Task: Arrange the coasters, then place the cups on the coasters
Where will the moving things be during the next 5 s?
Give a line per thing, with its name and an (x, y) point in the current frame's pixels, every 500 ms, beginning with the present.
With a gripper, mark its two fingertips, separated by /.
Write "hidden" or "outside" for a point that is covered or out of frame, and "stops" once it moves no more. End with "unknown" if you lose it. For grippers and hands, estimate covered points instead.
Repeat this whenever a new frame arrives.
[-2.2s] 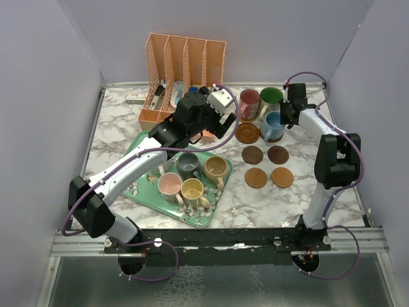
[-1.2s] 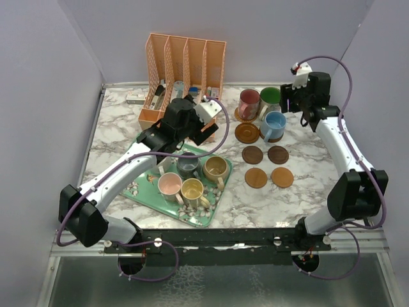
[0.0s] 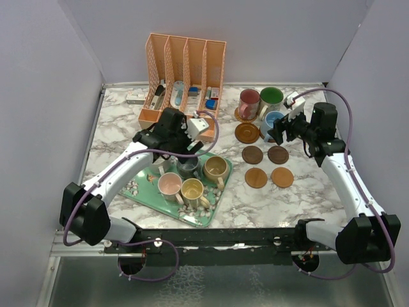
tan mug: (216, 170) (216, 170) (216, 170) (216, 170) (216, 170) (216, 170) (216, 170) (218, 170) (225, 161) (238, 143) (247, 134)
robot's left gripper: (180, 140)/(191, 155) (168, 141)/(179, 151) (174, 148)/(185, 156) (179, 145)/(189, 154) (181, 142)/(191, 153) (170, 130)/(183, 142) (159, 125)/(174, 136) stops
robot's right gripper: (269, 131)/(283, 120) (268, 132)/(281, 121) (267, 133)/(280, 122) (266, 133)/(279, 122) (253, 142)/(261, 130) (221, 152)/(225, 140) (215, 162)/(217, 151) (215, 159)/(216, 156) (221, 158)/(222, 156) (240, 137)/(241, 136) (256, 129)/(258, 128)

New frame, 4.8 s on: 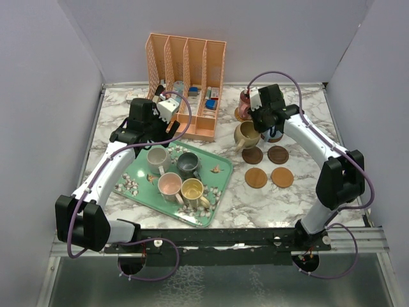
tan mug: (247, 134) (247, 134) (248, 132) (248, 129) stops
robot's right gripper: (255, 128)/(256, 127) (255, 127)/(257, 127) (254, 121)/(256, 120) stops

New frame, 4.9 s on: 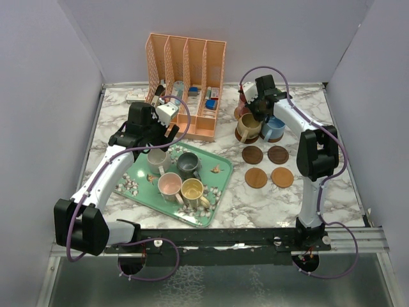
white mug: (159, 161) (159, 161) (159, 161) (159, 161) (159, 161) (159, 161) (159, 161) (159, 161) (156, 161) (153, 148) (171, 128)
robot's left gripper: (156, 128)/(172, 140) (155, 129)/(171, 140) (155, 129)/(171, 141) (155, 128)/(171, 140) (154, 128)/(171, 140) (150, 132)/(167, 145) (143, 144)/(156, 152) (146, 152)/(153, 156) (148, 154)/(150, 155) (143, 141)/(144, 142) (157, 115)/(158, 116)
robot's right gripper: (255, 119)/(256, 118) (255, 120)/(256, 119) (255, 120)/(257, 119) (255, 121)/(257, 119) (255, 117)/(259, 113) (254, 107)/(260, 100) (247, 134)/(252, 127) (245, 135)/(250, 127) stops

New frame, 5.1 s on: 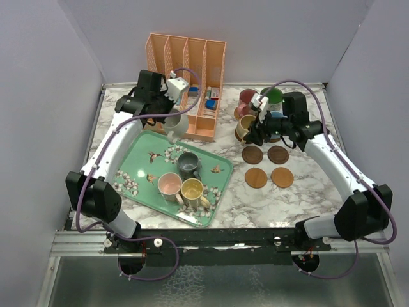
white mug: (176, 124) (206, 131) (226, 135) (229, 140) (230, 147) (230, 151) (229, 149) (228, 142) (225, 148) (217, 163) (218, 168)
robot's left gripper: (166, 113)/(167, 114) (205, 120)/(206, 121) (218, 124)/(219, 126) (221, 133)/(222, 134) (224, 137)/(225, 138) (225, 138)/(225, 139) (224, 138)/(225, 139) (219, 131)/(221, 133) (220, 135)/(221, 137) (211, 153)/(212, 154) (216, 155)/(217, 156)
robot's right gripper: (243, 138)/(247, 129) (239, 148)/(239, 130) (239, 146)/(245, 134) (239, 153)/(240, 138) (237, 156)/(236, 140) (234, 161)/(232, 146) (235, 159)/(235, 147) (241, 145)/(247, 135) (247, 138)/(254, 131) (259, 132)/(267, 126) (263, 130)/(272, 125)

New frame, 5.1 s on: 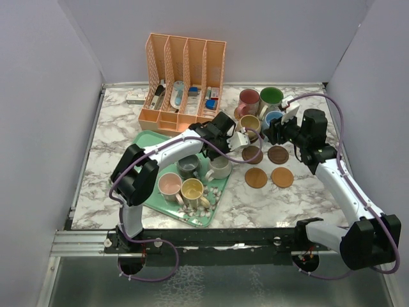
white mug: (219, 168) (220, 168) (220, 168) (220, 168) (222, 167) (223, 166) (224, 165) (223, 169) (232, 163) (242, 158) (250, 155)
robot's left gripper: (217, 155)/(218, 156) (218, 152)/(220, 157) (210, 146)/(217, 161) (206, 162)/(215, 177) (210, 172)/(215, 179) (210, 172)/(213, 176) (211, 170)/(213, 173) (212, 169)/(214, 173) (219, 165)/(221, 169) (235, 158)/(236, 162) (245, 161)/(247, 163)
robot's right gripper: (264, 130)/(273, 125) (265, 130)/(274, 124) (267, 129)/(275, 124) (270, 129)/(279, 124) (271, 130)/(279, 125) (271, 129)/(280, 124) (272, 129)/(281, 124) (272, 129)/(281, 124) (274, 128)/(283, 123) (282, 126)/(292, 122) (287, 126)/(297, 122)

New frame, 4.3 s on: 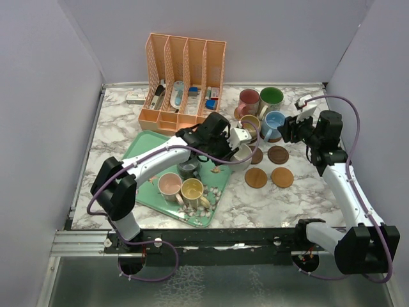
white mug: (239, 159) (246, 156) (254, 154) (262, 152) (273, 151) (280, 150) stops
robot's left gripper: (228, 159)/(229, 162) (240, 159)/(242, 162) (246, 159)/(248, 162) (252, 153)/(254, 156) (264, 152)/(266, 154) (269, 151)/(271, 154) (271, 150)/(273, 153) (272, 150)/(274, 153) (272, 151)/(274, 154) (271, 151)/(276, 157) (271, 152)/(276, 157)
robot's right gripper: (279, 127)/(288, 123) (286, 126)/(295, 122) (287, 126)/(297, 123) (287, 126)/(297, 123) (301, 127)/(316, 126) stops

